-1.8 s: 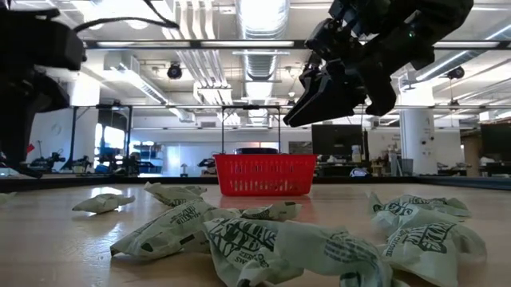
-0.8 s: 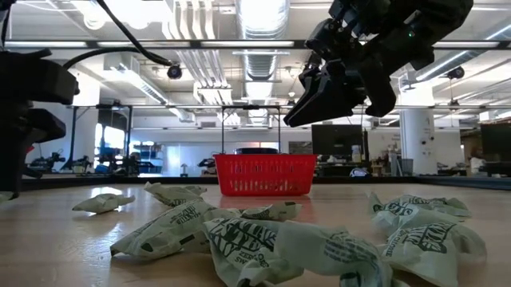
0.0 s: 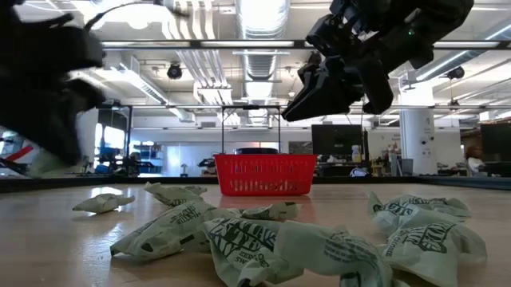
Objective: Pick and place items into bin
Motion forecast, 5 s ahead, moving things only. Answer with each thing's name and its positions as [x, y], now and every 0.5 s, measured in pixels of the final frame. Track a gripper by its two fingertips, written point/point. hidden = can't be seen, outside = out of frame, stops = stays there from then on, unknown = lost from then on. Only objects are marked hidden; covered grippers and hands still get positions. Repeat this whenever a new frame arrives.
crumpled pale green packet: [50, 163] [194, 104] [227, 126] [241, 146] [243, 164] [244, 182] stops
crumpled pale green packet: [431, 207] [431, 207] [431, 207] [431, 207] [431, 207] [431, 207] [426, 205] [419, 202] [382, 173] [318, 124] [291, 117]
robot's left gripper: [82, 162]/[81, 162] [211, 94]/[211, 94] [248, 120]/[248, 120] [258, 121]/[258, 123] [255, 123]/[255, 128] [250, 131]/[249, 135] [250, 130]/[249, 135] [251, 129]/[250, 134] [251, 123]/[250, 127] [227, 96]/[224, 96] [193, 110]/[185, 108]
robot's right gripper: [285, 120]/[283, 118] [285, 111]/[282, 110] [291, 118]/[288, 117] [309, 123]/[305, 123] [364, 112]/[354, 116] [415, 147]/[410, 150] [439, 197]/[427, 198] [439, 215]/[427, 213] [390, 181]/[390, 181] [319, 128]/[319, 128] [293, 122]/[293, 122]

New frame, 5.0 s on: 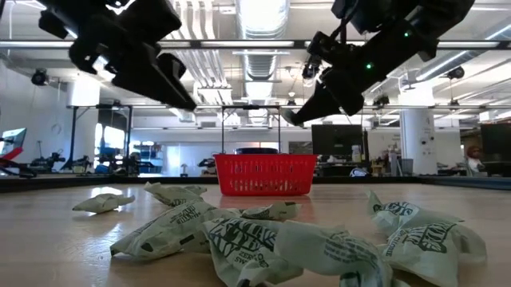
crumpled pale green packet: [291, 117] [285, 185] stops
crumpled pale green packet: [188, 191] [188, 191] [188, 191] [188, 191] [182, 186] [198, 168] [227, 142] [255, 183] stops
robot's left gripper: [193, 110]/[185, 108] [184, 114]/[176, 111] [179, 160]/[168, 160] [180, 192]/[169, 197] [178, 198]/[174, 200] [201, 145]/[201, 145] [238, 121]/[238, 122] [248, 128]/[249, 132] [246, 127]/[247, 132] stops
robot's right gripper: [293, 122]/[293, 122] [289, 124]/[289, 123] [290, 122]/[289, 119] [290, 121]/[289, 119] [290, 120]/[289, 119] [291, 121]/[290, 119] [293, 117]/[291, 115] [304, 123]/[303, 122] [378, 134]/[373, 135] outside outside

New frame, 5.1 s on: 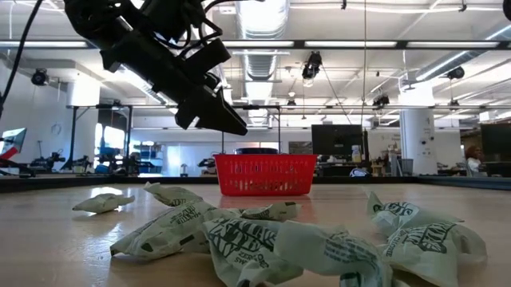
crumpled pale green packet: hidden hidden hidden hidden hidden [387, 87] [311, 97] [284, 125] hidden hidden hidden
robot's left gripper: [244, 128]/[245, 133] [244, 129]/[245, 134] [244, 129]/[245, 134] [245, 128]/[246, 133] [245, 127]/[246, 133] [237, 110]/[237, 114] [209, 94]/[206, 97] [184, 105]/[176, 106] [172, 108]/[161, 106] [177, 152]/[163, 151] [178, 198]/[164, 203]
robot's right gripper: outside outside outside outside outside [378, 88]/[378, 87] [305, 98]/[305, 98] [279, 126]/[279, 126] [268, 146]/[269, 146] [273, 125]/[271, 126] [289, 134]/[285, 134]

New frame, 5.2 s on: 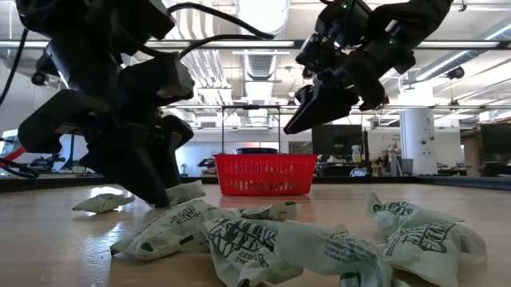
crumpled pale green packet: [176, 194] [186, 173] [219, 137] hidden hidden hidden hidden hidden hidden hidden hidden
crumpled pale green packet: [103, 203] [103, 203] [103, 203] [103, 203] [103, 203] [103, 203] [103, 203] [103, 203] [102, 203] [100, 201] [143, 171]
robot's left gripper: [179, 208]/[166, 213] [173, 194]/[172, 195] [220, 132]/[220, 133] [239, 134]/[239, 135] [241, 131]/[240, 136] [226, 129]/[216, 128] outside [127, 67]/[108, 57] [116, 166]/[92, 172] [124, 194]/[93, 208] [120, 209]/[96, 214]
robot's right gripper: [289, 132]/[285, 132] [290, 129]/[287, 129] [296, 94]/[293, 95] [302, 96]/[299, 97] [310, 102]/[306, 104] [334, 106]/[328, 109] [334, 106]/[329, 108] [333, 103]/[328, 105] stops

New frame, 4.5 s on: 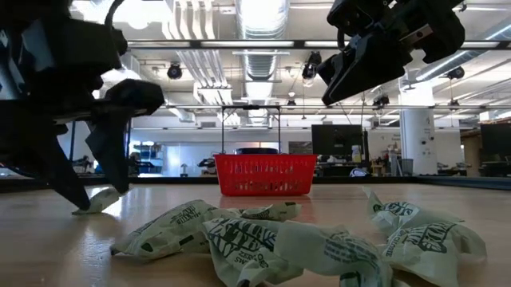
crumpled pale green packet: [100, 201] [143, 171] [186, 142] [226, 119] [250, 124] [252, 169] stops
crumpled pale green packet: [268, 212] [268, 212] [268, 212] [268, 212] [268, 212] [268, 212] [268, 212] [268, 212] [267, 212] [263, 211] [270, 174]
robot's left gripper: [124, 194]/[93, 208] [120, 209]/[96, 214] [131, 182]/[130, 183] [240, 116]/[240, 116] [254, 122]/[254, 122] [255, 117]/[255, 121] [221, 109]/[217, 111] [170, 104]/[160, 102] [152, 98]/[139, 97] [149, 98]/[138, 96] [143, 105]/[130, 104]
robot's right gripper: [331, 101]/[326, 103] [331, 101]/[326, 103] [331, 101]/[326, 103] [331, 101]/[326, 103] [331, 101]/[326, 104] [328, 99]/[323, 102] [306, 123]/[297, 125] [273, 165]/[255, 167] [277, 217]/[258, 213] [275, 214]/[269, 213] [271, 119]/[270, 119]

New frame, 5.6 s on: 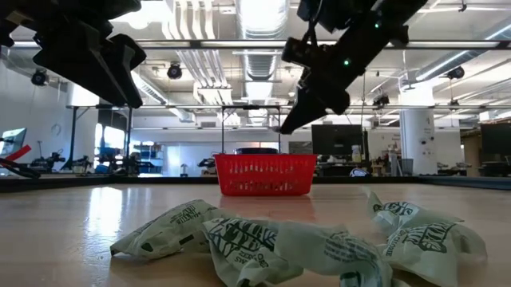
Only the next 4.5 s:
robot's left gripper: [139, 106]/[126, 104] [132, 109]/[119, 107] [45, 134]/[22, 126] outside outside outside outside outside outside [37, 156]/[37, 156]

